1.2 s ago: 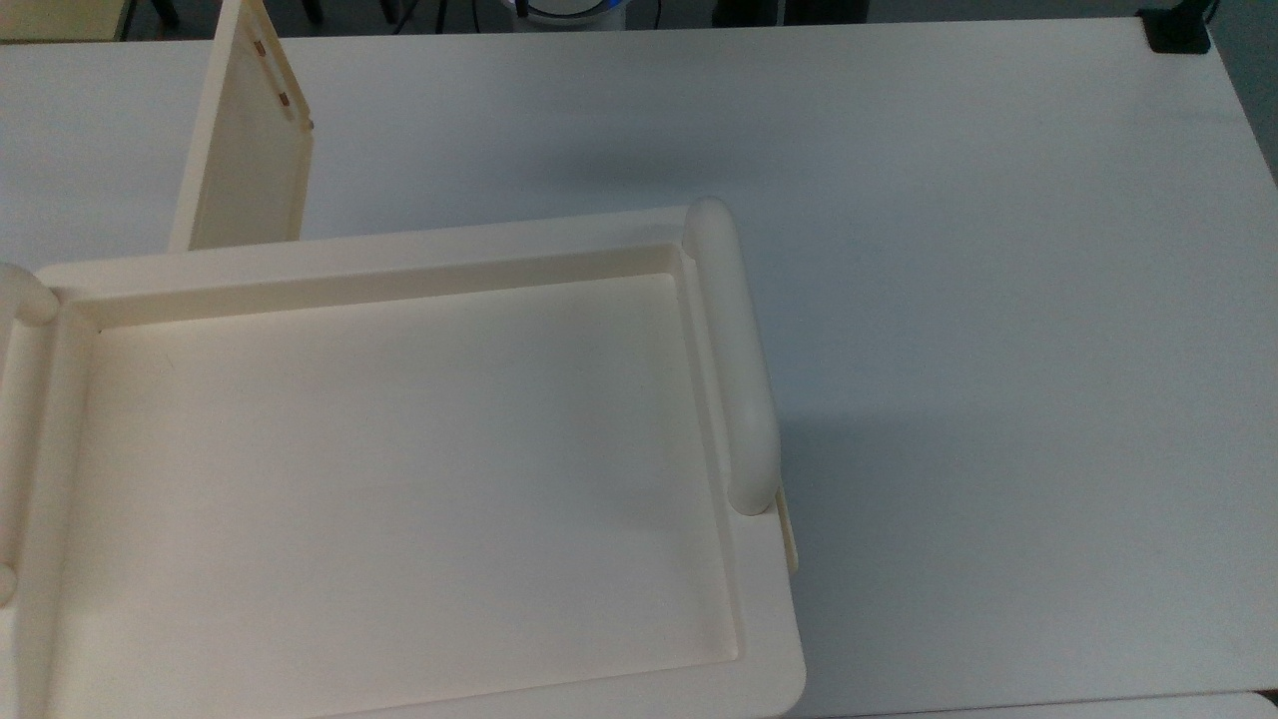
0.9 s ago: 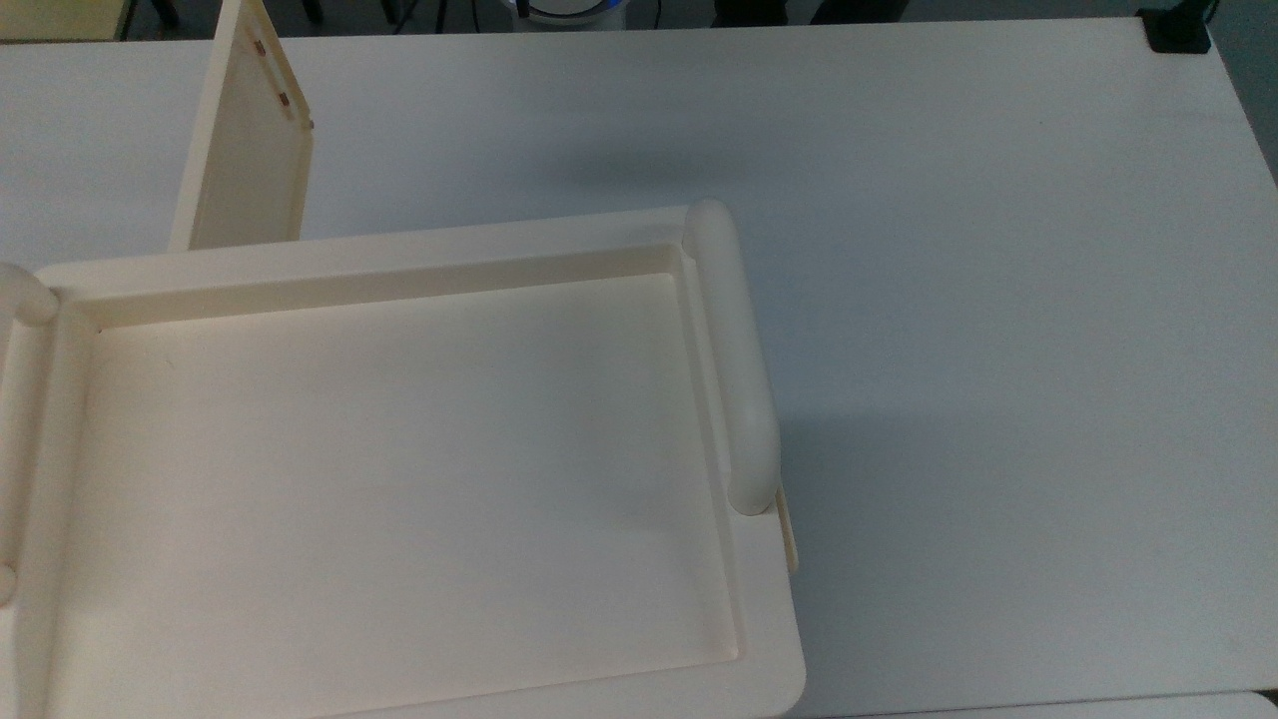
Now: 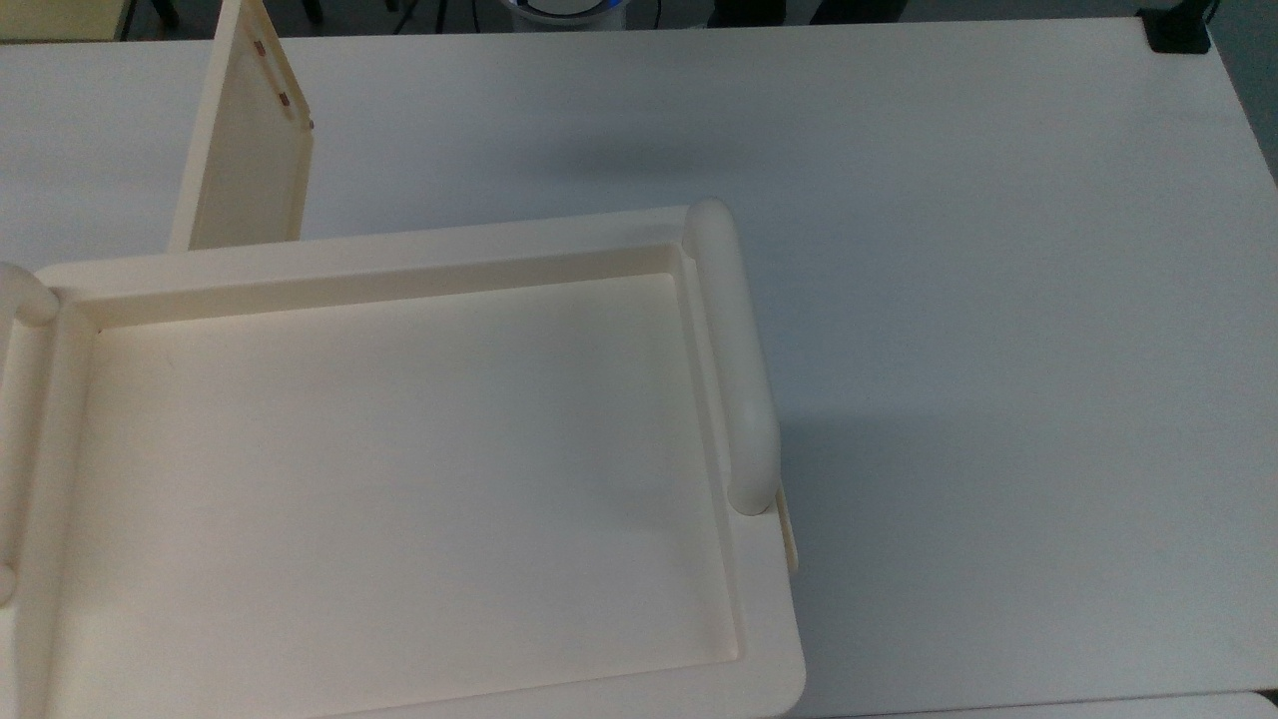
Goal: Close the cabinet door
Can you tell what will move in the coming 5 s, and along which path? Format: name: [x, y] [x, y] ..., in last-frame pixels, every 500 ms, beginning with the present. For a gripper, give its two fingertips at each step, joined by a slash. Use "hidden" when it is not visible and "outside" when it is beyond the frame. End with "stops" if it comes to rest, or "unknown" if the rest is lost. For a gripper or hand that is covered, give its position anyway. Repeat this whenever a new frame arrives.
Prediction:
cream cabinet door: [246, 164] [246, 164] [246, 164] [255, 165] [289, 176] [352, 228] hidden hidden hidden hidden hidden
gripper: [402, 11]/[520, 5] outside outside [158, 64]/[159, 64] [214, 170]/[215, 170] [315, 264]/[317, 265] [387, 363]/[388, 363] [381, 365]/[382, 365] [369, 316]/[372, 317] [355, 112]/[446, 125] outside

